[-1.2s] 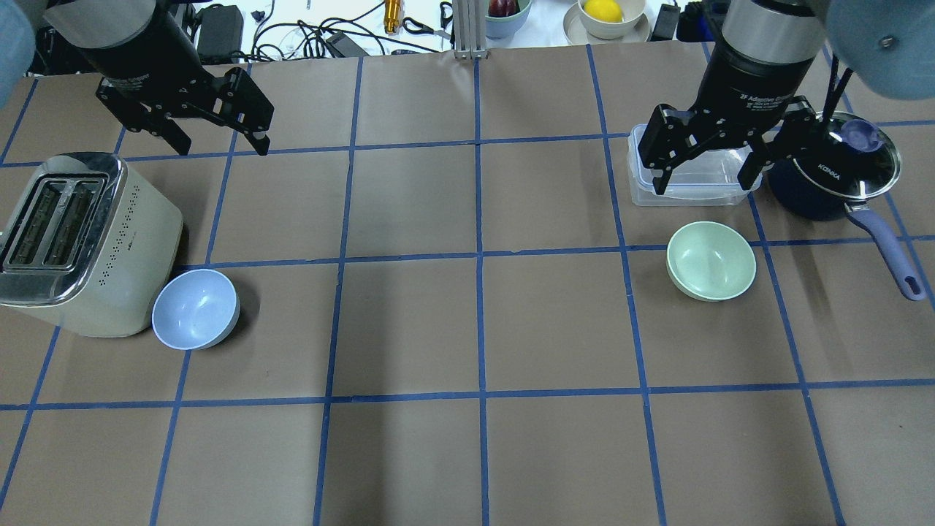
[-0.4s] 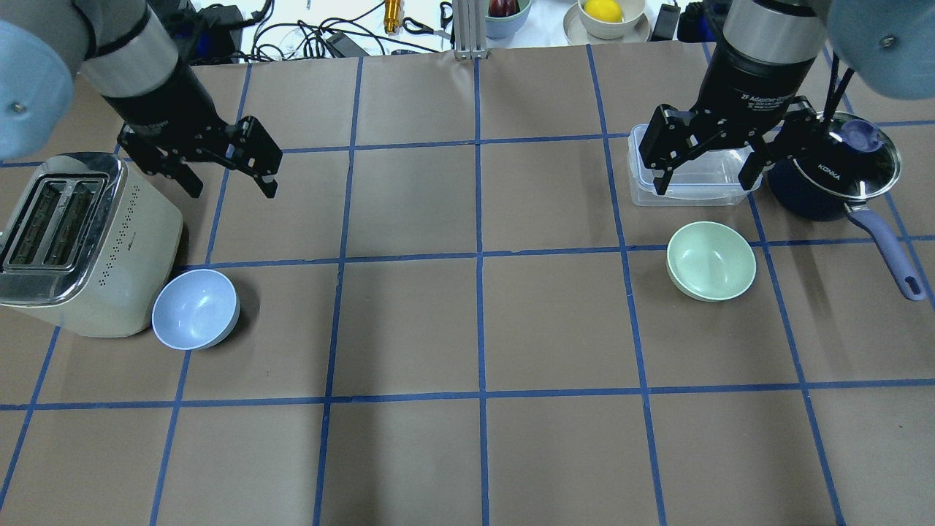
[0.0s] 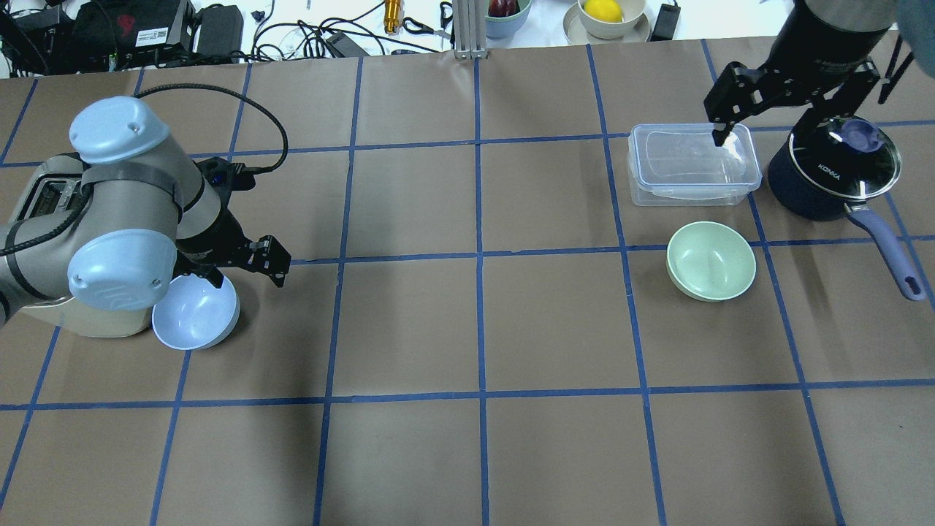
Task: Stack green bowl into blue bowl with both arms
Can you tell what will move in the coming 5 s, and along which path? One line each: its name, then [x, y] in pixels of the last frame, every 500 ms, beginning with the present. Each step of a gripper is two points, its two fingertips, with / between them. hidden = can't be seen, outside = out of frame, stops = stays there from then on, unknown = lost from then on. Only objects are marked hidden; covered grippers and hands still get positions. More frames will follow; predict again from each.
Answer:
blue bowl: [196, 310] [196, 310] [196, 310] [240, 280] [286, 248] [394, 240] [465, 236] [486, 234] [479, 231] stops
green bowl: [710, 262] [710, 262] [710, 262] [710, 262] [710, 262] [721, 238] [728, 213] [729, 191] [596, 178] [495, 198] [472, 218]
robot's left gripper: [223, 282]/[279, 280] [214, 302]/[267, 298] [227, 306]/[251, 305] [236, 288]/[239, 288] [347, 235]/[349, 235] [458, 218]/[460, 218] [500, 226]/[503, 226] [419, 187]/[456, 185] [279, 163]/[339, 163] [214, 160]/[283, 159] [215, 158]/[285, 152]
robot's right gripper: [719, 142]/[793, 140] [753, 177]/[817, 176] [738, 224]/[794, 222] [718, 253]/[768, 252] [726, 265]/[750, 265] [746, 252]/[749, 252] [764, 207]/[767, 207] [748, 189]/[750, 189] [635, 184]/[638, 184] [522, 211]/[524, 212] [508, 226]/[511, 226]

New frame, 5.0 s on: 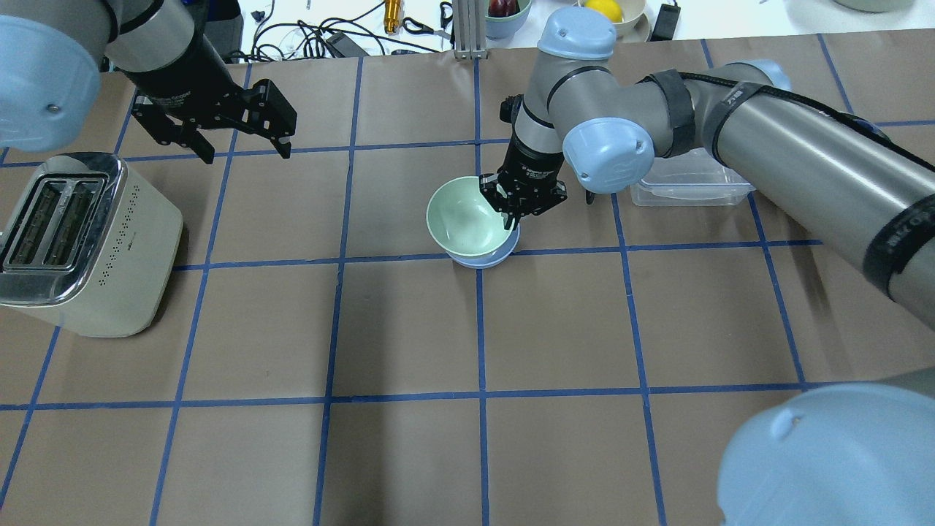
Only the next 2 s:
robot's right gripper: [508, 225]/[511, 226] [509, 227]/[513, 228] [514, 193]/[562, 198] [616, 161]/[687, 163] [659, 161]/[736, 158]

